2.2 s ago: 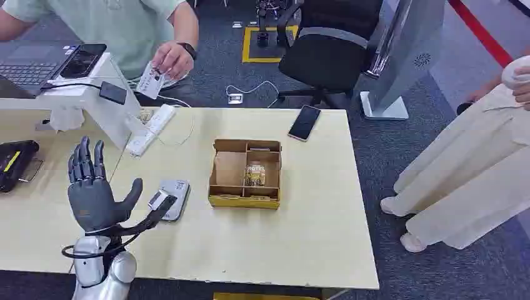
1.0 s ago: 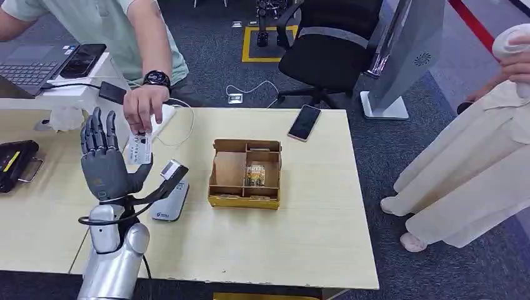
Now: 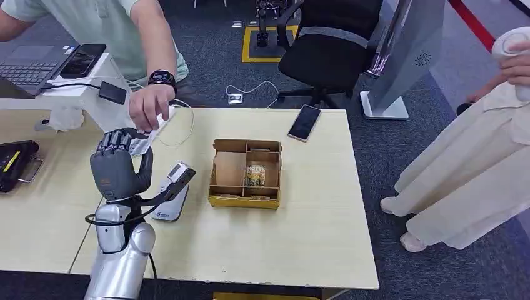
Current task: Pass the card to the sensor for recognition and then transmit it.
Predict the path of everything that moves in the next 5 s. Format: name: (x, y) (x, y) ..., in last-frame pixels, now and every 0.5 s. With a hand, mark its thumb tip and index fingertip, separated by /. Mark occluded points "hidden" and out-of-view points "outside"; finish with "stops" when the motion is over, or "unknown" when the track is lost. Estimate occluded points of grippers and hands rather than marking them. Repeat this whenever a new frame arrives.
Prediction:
white ID card: (147, 139) (144, 141) (138, 150) (152, 163) hidden hidden hidden hidden hidden hidden hidden
white VR controller: (514, 58) (513, 61) (515, 73) (521, 83) (510, 97) (499, 111) (483, 110) (466, 108) (456, 117) (460, 142) (466, 155)
five-fingered robot hand: (149, 148)/(145, 137) (145, 145)/(142, 139) (144, 149)/(141, 144) (157, 162)/(156, 155) (158, 166)/(157, 160) (158, 171)/(157, 166) (168, 177)/(167, 172) (177, 183)/(176, 178) (184, 187)/(182, 182) (179, 187)/(177, 181) (170, 190)/(169, 184)
human hand with wristwatch on the left: (142, 123)/(142, 133) (140, 121)/(142, 130) (198, 131)/(204, 134) stops
human hand on the right: (508, 47)/(499, 64) (504, 52)/(499, 67) (505, 67)/(500, 79) (519, 78)/(509, 94) (504, 86)/(495, 97) (489, 94)/(481, 99) (475, 94)/(466, 99) (461, 94)/(452, 99) (451, 104)/(442, 110) (453, 130)/(444, 138) (459, 143)/(449, 150)

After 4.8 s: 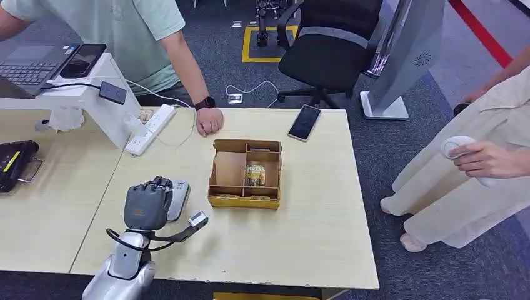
white VR controller: (466, 158) (466, 150) (465, 142) (464, 137) (460, 148) (457, 144) (462, 116) (459, 98) (461, 84) (467, 72) (478, 72)
five-fingered robot hand: (169, 187)/(168, 181) (170, 194)/(170, 188) (172, 200)/(171, 194) (173, 204)/(172, 198) (170, 201)/(169, 195) (175, 206)/(173, 200) (178, 207)/(176, 201) (167, 182)/(165, 175) (165, 168)/(162, 160) (169, 162)/(165, 151) (172, 163)/(164, 146)
human hand with wristwatch on the left: (200, 132)/(205, 136) (200, 132)/(205, 136) (200, 132)/(205, 136) (200, 132)/(205, 136) (200, 132)/(205, 136) (200, 132)/(206, 136) (200, 133)/(206, 138) (164, 134)/(187, 146) (156, 138)/(178, 151) (165, 145)/(176, 153) (174, 145)/(179, 150)
human hand on the right: (459, 147)/(449, 154) (458, 138)/(449, 145) (458, 128)/(449, 136) (457, 123)/(448, 131) (452, 135)/(442, 143) (449, 132)/(440, 139) (458, 104)/(450, 110) (454, 86)/(446, 93) (454, 71)/(447, 81) (457, 56)/(451, 71) (466, 56)/(462, 73)

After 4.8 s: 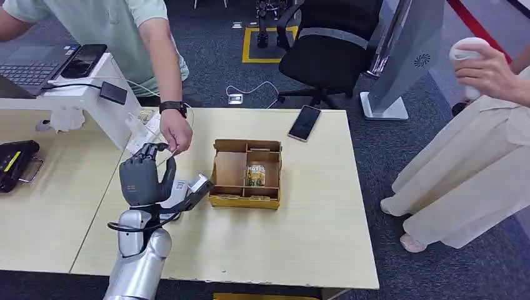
white ID card: (166, 159) (179, 148) (192, 136) (198, 130) (196, 132) (193, 133) (200, 135) (206, 137) stops
white VR controller: (470, 65) (489, 83) (508, 100) (521, 104) (524, 88) (527, 75) (522, 79) (513, 78) (505, 69) (505, 70) (504, 76)
five-fingered robot hand: (171, 158)/(166, 146) (172, 171)/(160, 147) (172, 183)/(153, 149) (173, 197)/(155, 156) (176, 213)/(168, 170) (182, 219)/(180, 174) (193, 218)/(192, 171) (203, 220)/(203, 173) (212, 218)/(211, 171) (221, 210)/(217, 162) (224, 211)/(220, 164)
human hand with wristwatch on the left: (171, 149)/(175, 154) (180, 139)/(186, 145) (190, 129)/(196, 135) (195, 124)/(202, 130) (195, 125)/(201, 132) (192, 124)/(197, 132) (197, 124)/(204, 132) (201, 126)/(209, 132) stops
human hand on the right: (458, 47)/(454, 65) (478, 68)/(474, 86) (497, 89)/(495, 106) (512, 95)/(510, 111) (519, 80)/(518, 93) (524, 68)/(523, 80) (515, 72)/(512, 83) (501, 67)/(495, 77) (492, 53)/(483, 60) (493, 53)/(484, 60) (491, 59)/(482, 66)

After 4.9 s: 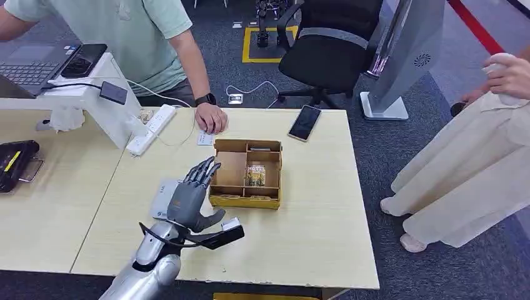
white VR controller: (506, 75) (498, 77) (489, 78) (484, 78) (484, 75) (484, 74) (483, 71) (482, 69) (484, 64) (487, 49) (493, 30)
five-fingered robot hand: (224, 211)/(219, 164) (227, 210)/(223, 163) (230, 209)/(227, 162) (233, 212)/(232, 166) (235, 223)/(238, 177) (235, 215)/(237, 170) (236, 211)/(239, 176) (236, 205)/(239, 187) (238, 199)/(240, 192) (241, 196)/(243, 190) (241, 186)/(242, 179)
human hand on the right: (492, 59)/(484, 66) (486, 59)/(477, 67) (479, 60)/(470, 68) (476, 59)/(467, 67) (477, 54)/(470, 63) (477, 53)/(469, 61) (476, 53)/(467, 61) (475, 51)/(466, 61) (477, 47)/(468, 57) (478, 31)/(471, 42) (486, 11)/(478, 24)

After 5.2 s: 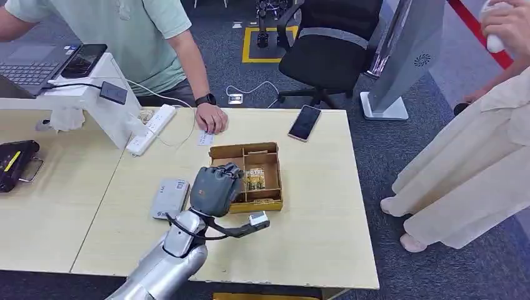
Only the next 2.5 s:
white VR controller: (496, 23) (499, 10) (472, 3) (455, 2) (456, 2) (460, 3)
five-fingered robot hand: (240, 179)/(241, 172) (229, 156)/(229, 148) (226, 139)/(227, 132) (222, 119)/(221, 112) (214, 101)/(214, 94) (216, 103)/(214, 89)
human hand with wristwatch on the left: (201, 128)/(209, 133) (202, 128)/(210, 133) (201, 114)/(218, 121) (207, 116)/(222, 138) (209, 102)/(214, 116) (199, 94)/(205, 101)

